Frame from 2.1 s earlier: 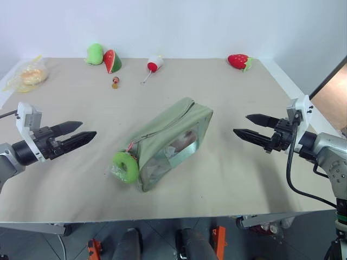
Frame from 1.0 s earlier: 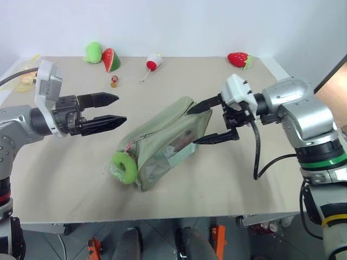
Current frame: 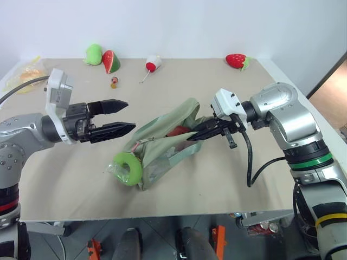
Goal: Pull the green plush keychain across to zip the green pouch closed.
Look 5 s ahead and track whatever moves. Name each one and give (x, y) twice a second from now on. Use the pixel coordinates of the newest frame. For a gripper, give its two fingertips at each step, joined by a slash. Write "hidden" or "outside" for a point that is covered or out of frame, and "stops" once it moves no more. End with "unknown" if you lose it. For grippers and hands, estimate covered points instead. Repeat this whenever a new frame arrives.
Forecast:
green pouch with clear window: (165, 143) (172, 121) (173, 117) (171, 121) (176, 120) (173, 120) stops
green plush keychain: (127, 168) (127, 111) (129, 106) (127, 112) (128, 112) (125, 112) stops
left gripper: (128, 105)/(136, 125) (122, 101)/(131, 120) (115, 92)/(124, 109) (113, 92)/(123, 108) (111, 95)/(120, 109) (125, 94)/(133, 110) (122, 95)/(130, 110) (116, 94)/(126, 106) (115, 95)/(124, 106) (112, 97)/(122, 107) (105, 103)/(116, 111)
right gripper: (190, 131)/(186, 140) (189, 99)/(183, 107) (184, 98)/(180, 107) (184, 100)/(183, 117) (228, 84)/(223, 102) (223, 106)/(219, 120) (220, 108)/(215, 119) (218, 111)/(214, 117) (217, 109)/(212, 118) (214, 104)/(208, 116) (212, 108)/(207, 114)

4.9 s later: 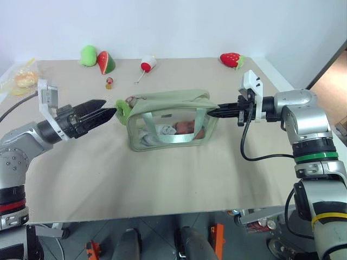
green plush keychain: (124, 112) (125, 112) (125, 111) (125, 107) (129, 96) (151, 76) (163, 89) (154, 91) (150, 94) stops
left gripper: (106, 101)/(117, 109) (100, 113)/(112, 118) (114, 112)/(125, 115) (122, 111)/(126, 113) (126, 98)/(128, 99) (142, 74)/(146, 78) (153, 82)/(164, 94) (138, 81)/(149, 93) (123, 86)/(134, 101) (126, 103)/(137, 118) (131, 118)/(139, 128)

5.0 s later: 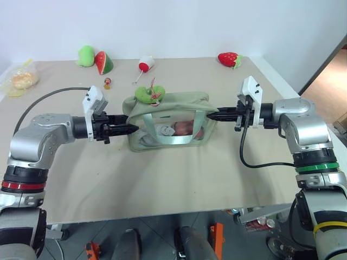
green pouch with clear window: (170, 120) (170, 121) (171, 121) (172, 121) (172, 121) (172, 121) (172, 121) (173, 121) (175, 121) stops
green plush keychain: (150, 94) (152, 94) (153, 95) (153, 95) (154, 96) (154, 96) (150, 94) (158, 90) (193, 82) (227, 94) (229, 101)
left gripper: (131, 118)/(139, 128) (137, 121)/(140, 123) (137, 122)/(140, 124) (137, 122)/(140, 124) (138, 123)/(141, 125) (138, 123)/(141, 125) (138, 123)/(141, 125) (138, 123)/(141, 124) (139, 123)/(143, 124) stops
right gripper: (212, 110)/(206, 116) (212, 110)/(206, 116) (215, 95)/(208, 115) (200, 78)/(193, 104) (183, 69)/(181, 100) (158, 77)/(161, 109) (153, 94)/(154, 103) (164, 93)/(163, 97) (198, 85)/(197, 89) (230, 100)/(229, 103) (230, 107)/(229, 110)

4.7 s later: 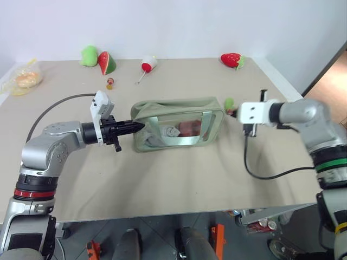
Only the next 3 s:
green plush keychain: (230, 106) (228, 98) (225, 90) (223, 97) hidden hidden hidden
left gripper: (142, 124)/(145, 126) (141, 124)/(144, 126) (140, 124)/(144, 126) (139, 124)/(143, 126) (135, 121)/(141, 127) (131, 119)/(139, 129) (117, 121)/(127, 132)
right gripper: (231, 112)/(230, 115) (229, 104)/(228, 107) (228, 96)/(226, 100) (227, 103)/(225, 107) (230, 103)/(225, 112) (232, 103)/(226, 116) (241, 108)/(234, 123)

